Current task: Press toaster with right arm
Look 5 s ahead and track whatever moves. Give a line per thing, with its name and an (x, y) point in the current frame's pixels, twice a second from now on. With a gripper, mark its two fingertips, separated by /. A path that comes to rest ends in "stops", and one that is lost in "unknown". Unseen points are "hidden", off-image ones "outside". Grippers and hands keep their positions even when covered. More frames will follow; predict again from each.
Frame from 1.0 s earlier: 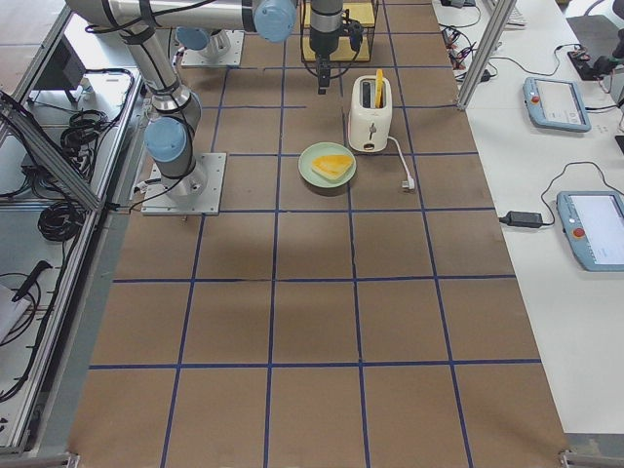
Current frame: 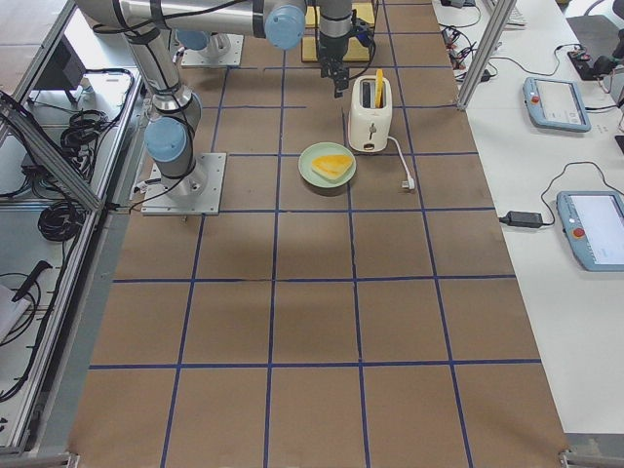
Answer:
robot gripper: (331, 82)/(338, 97) (350, 100)/(362, 107) (364, 114)/(378, 116) (366, 120)/(376, 122) (369, 126)/(375, 128) (371, 132)/(374, 133) (371, 137)/(374, 138) (370, 140)/(373, 141) (370, 143)/(372, 143) (370, 144)/(373, 144) (368, 127)/(379, 130)

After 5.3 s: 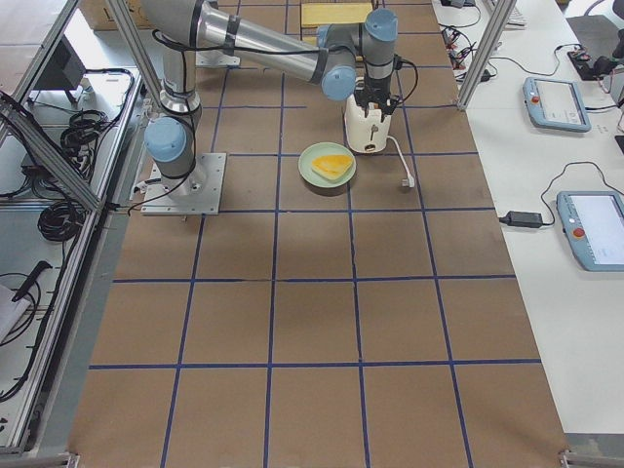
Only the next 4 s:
robot gripper: (367, 116)/(382, 121) (344, 98)/(367, 109) (336, 90)/(358, 105) (330, 85)/(350, 102) stops

